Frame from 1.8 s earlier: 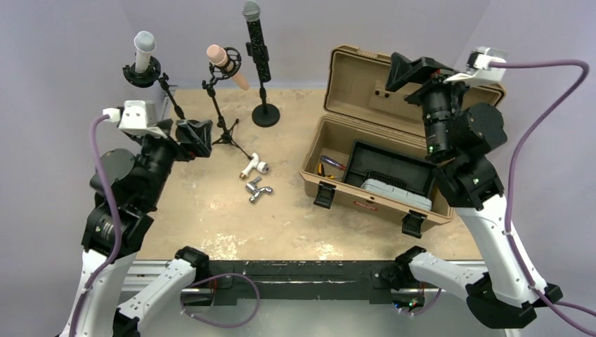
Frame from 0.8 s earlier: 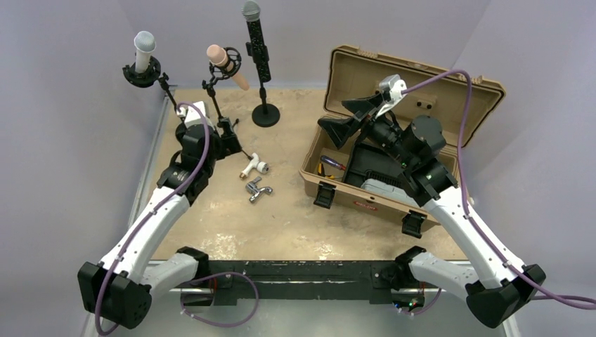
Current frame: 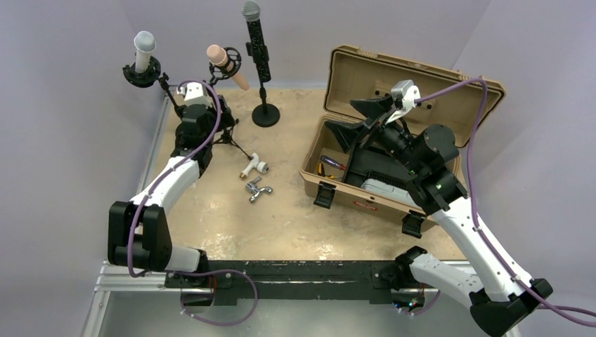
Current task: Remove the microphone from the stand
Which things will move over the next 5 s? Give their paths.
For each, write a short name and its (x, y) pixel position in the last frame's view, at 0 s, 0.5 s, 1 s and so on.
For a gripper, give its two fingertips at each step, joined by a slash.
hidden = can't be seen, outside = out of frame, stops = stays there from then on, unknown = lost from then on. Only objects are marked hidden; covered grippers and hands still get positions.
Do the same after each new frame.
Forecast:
pink microphone: (227, 67) (227, 67) (223, 70) (215, 77) (209, 95) (213, 112) (221, 119) (221, 119) (221, 119) (221, 119) (216, 116)
black tripod stand with shock mount: (223, 108) (223, 108) (220, 110) (214, 118) (209, 135) (209, 150) (212, 155) stops
robot's left gripper: (205, 115)/(228, 109) (211, 101)/(227, 100) (216, 102)/(219, 102) (208, 113)/(211, 113) (197, 133)/(199, 133) (194, 150)/(207, 147) (179, 143)/(202, 138) (180, 101)/(204, 94) (193, 104)/(210, 96) (199, 109)/(212, 102) (198, 107)/(212, 101)
robot's right gripper: (327, 120)/(350, 100) (327, 119)/(351, 100) (327, 121)/(350, 102) (325, 124)/(348, 106) (323, 125)/(345, 107) (318, 128)/(339, 110) stops

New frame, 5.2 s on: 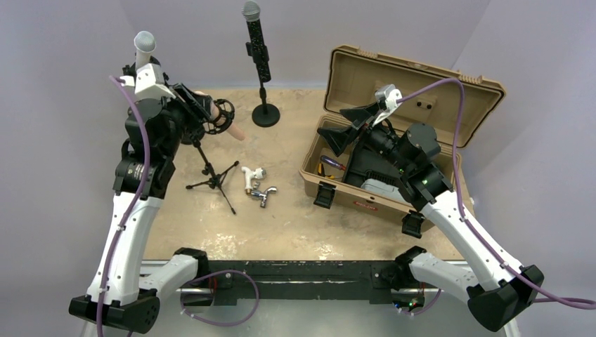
pink microphone: (214, 115) (180, 95) (179, 90) (235, 118) (271, 173) (280, 211) (298, 216) (311, 215) (317, 210) (321, 207) (321, 206)
robot's left gripper: (194, 102)/(208, 96) (152, 81)/(168, 75) (133, 76)/(150, 73) (221, 92)/(232, 98) (267, 143)/(278, 147) (265, 188)/(276, 185) (272, 202)/(278, 192) (284, 207)/(287, 196) (291, 204)/(293, 193) (292, 206)/(295, 188) (291, 206)/(296, 187)

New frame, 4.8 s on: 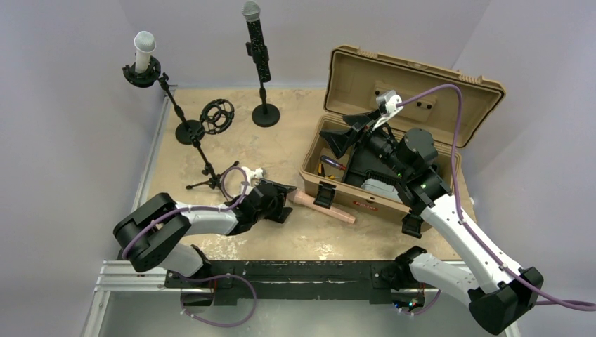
robot's left gripper: (291, 207)/(295, 188) (289, 201)/(295, 181) (277, 199)/(286, 182) (266, 183)/(281, 174) (254, 159)/(276, 161) (190, 136)/(220, 137) (176, 151)/(199, 148) (197, 149)/(214, 147) (200, 144)/(207, 143) (195, 148)/(201, 144) (191, 160)/(208, 147)
robot's right gripper: (321, 131)/(342, 116) (321, 132)/(342, 118) (321, 132)/(342, 118) (319, 132)/(340, 119) (315, 133)/(335, 121) (288, 148)/(305, 135) (260, 162)/(277, 147) (263, 157)/(281, 141) (266, 157)/(285, 141) (262, 156)/(281, 142) (243, 163)/(260, 152)

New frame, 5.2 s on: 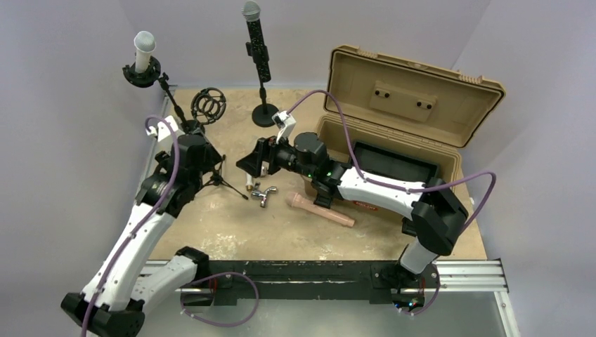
white plastic faucet: (254, 174) (254, 174) (254, 174) (254, 174) (254, 174) (254, 174) (255, 173) (258, 168) (260, 163) (263, 157) (263, 157)
robot's left gripper: (189, 163)/(211, 150) (174, 135)/(202, 128) (165, 137)/(195, 134) (165, 138)/(195, 136) (165, 138)/(194, 136) (165, 138)/(194, 136) (165, 138)/(193, 136) (174, 136)/(204, 135) (180, 128)/(208, 120) (190, 120)/(199, 109) (200, 117)/(206, 109)
robot's right gripper: (237, 163)/(254, 155) (212, 167)/(228, 166) (208, 169)/(223, 173) (207, 167)/(217, 170) (205, 168)/(212, 170) (205, 169)/(209, 170) (204, 175)/(208, 174) (212, 172)/(215, 171) (215, 167)/(217, 166) (221, 159)/(223, 157) (221, 159)/(223, 157)

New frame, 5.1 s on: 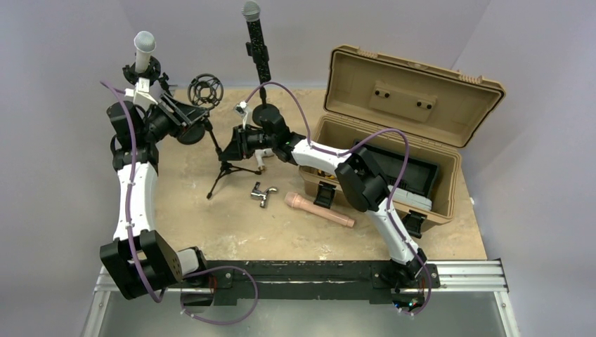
robot's right gripper: (221, 159)/(223, 157) (222, 158)/(224, 157) (227, 161)/(234, 157) (218, 156)/(224, 154) (219, 160)/(224, 159) (216, 156)/(219, 155) (222, 157)/(226, 155) (213, 160)/(225, 152) (216, 143)/(231, 135) (215, 160)/(223, 155) (216, 159)/(224, 156)

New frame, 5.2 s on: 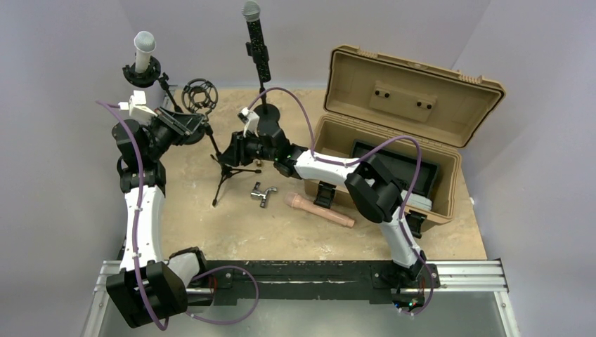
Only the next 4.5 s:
robot's right gripper: (219, 160)/(224, 157) (220, 161)/(224, 159) (218, 159)/(222, 157) (222, 159)/(226, 156) (210, 157)/(223, 148) (219, 147)/(230, 141) (218, 159)/(227, 153) (220, 165)/(225, 162) (218, 164)/(222, 161) (221, 164)/(237, 154)

